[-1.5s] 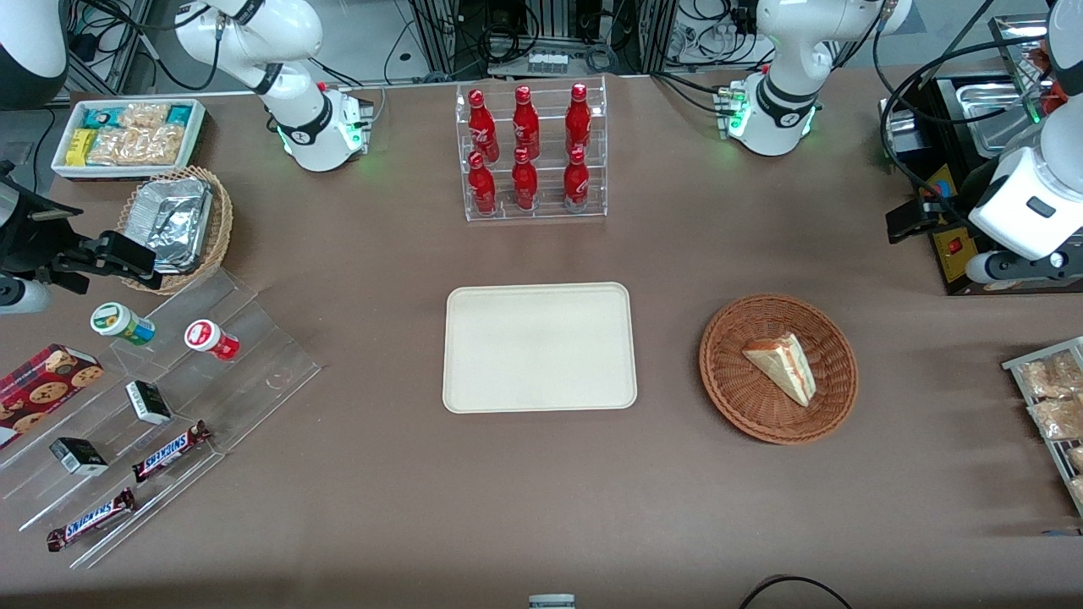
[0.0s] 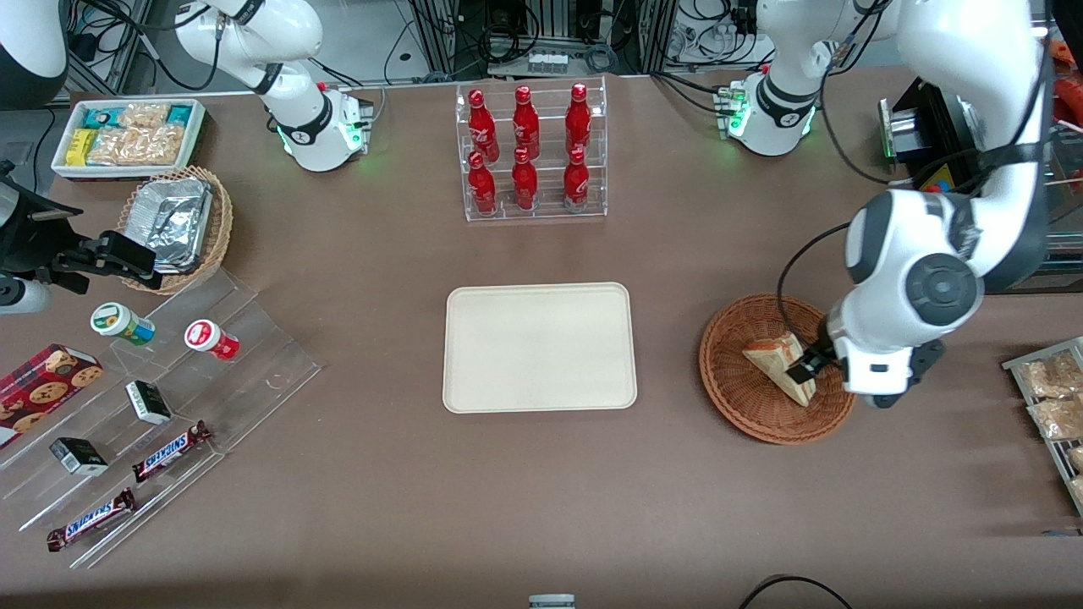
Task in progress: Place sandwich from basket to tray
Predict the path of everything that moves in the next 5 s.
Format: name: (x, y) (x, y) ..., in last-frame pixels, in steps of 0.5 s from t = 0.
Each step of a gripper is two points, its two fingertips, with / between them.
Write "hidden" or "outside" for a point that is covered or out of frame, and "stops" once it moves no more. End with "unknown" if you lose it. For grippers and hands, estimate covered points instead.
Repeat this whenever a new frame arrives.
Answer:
triangular sandwich: (783, 365) (783, 365) (783, 365) (783, 365) (784, 364) (787, 359) (764, 352) (723, 345) (628, 345) (570, 347) (553, 345)
gripper: (797, 369)/(833, 332) (774, 365)/(806, 331) (763, 357)/(793, 324) (765, 358)/(791, 328) (773, 359)/(793, 336) (780, 353)/(787, 344) (788, 334)/(794, 328) (720, 322)/(727, 317) (619, 311)/(627, 308) (563, 324)/(571, 322) (552, 324)/(559, 323)

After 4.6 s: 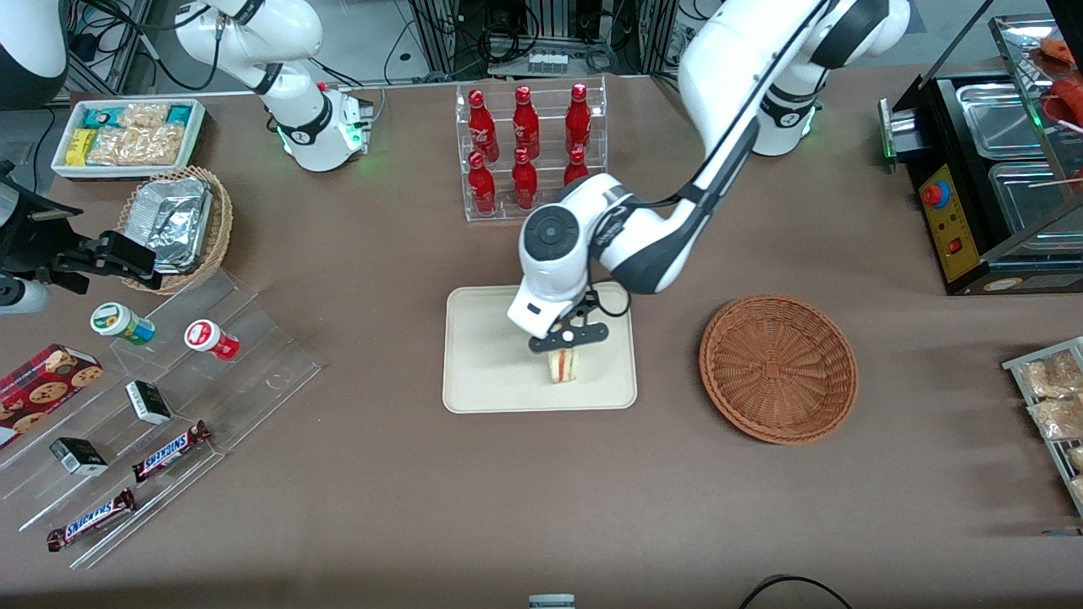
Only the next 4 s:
gripper: (559, 323)/(567, 322) (552, 324)/(558, 323) (534, 331)/(569, 325) (603, 330)/(653, 305) (732, 320)/(786, 287) (896, 268)/(961, 247) (958, 227)/(1024, 222) (968, 225)/(1033, 217) (935, 221)/(1002, 216)

